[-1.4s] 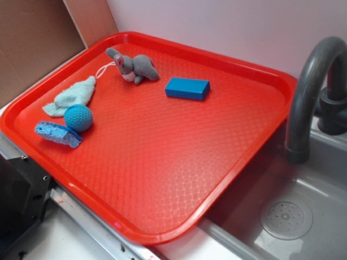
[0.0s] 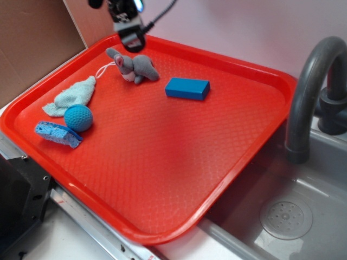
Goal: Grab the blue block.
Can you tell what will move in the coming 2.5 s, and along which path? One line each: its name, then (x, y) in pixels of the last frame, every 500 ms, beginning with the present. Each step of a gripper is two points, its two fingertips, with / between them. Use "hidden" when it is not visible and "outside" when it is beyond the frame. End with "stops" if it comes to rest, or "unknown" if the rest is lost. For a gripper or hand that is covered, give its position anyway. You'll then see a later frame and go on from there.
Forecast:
blue rectangular block: (188, 89) (188, 89) (188, 89) (186, 90) (183, 92) (180, 93)
robot's right gripper: (134, 20)/(137, 48) (175, 43)/(166, 70) (185, 69)/(173, 93) (188, 87)/(177, 110) (190, 92)/(180, 110) (172, 86)/(168, 103)

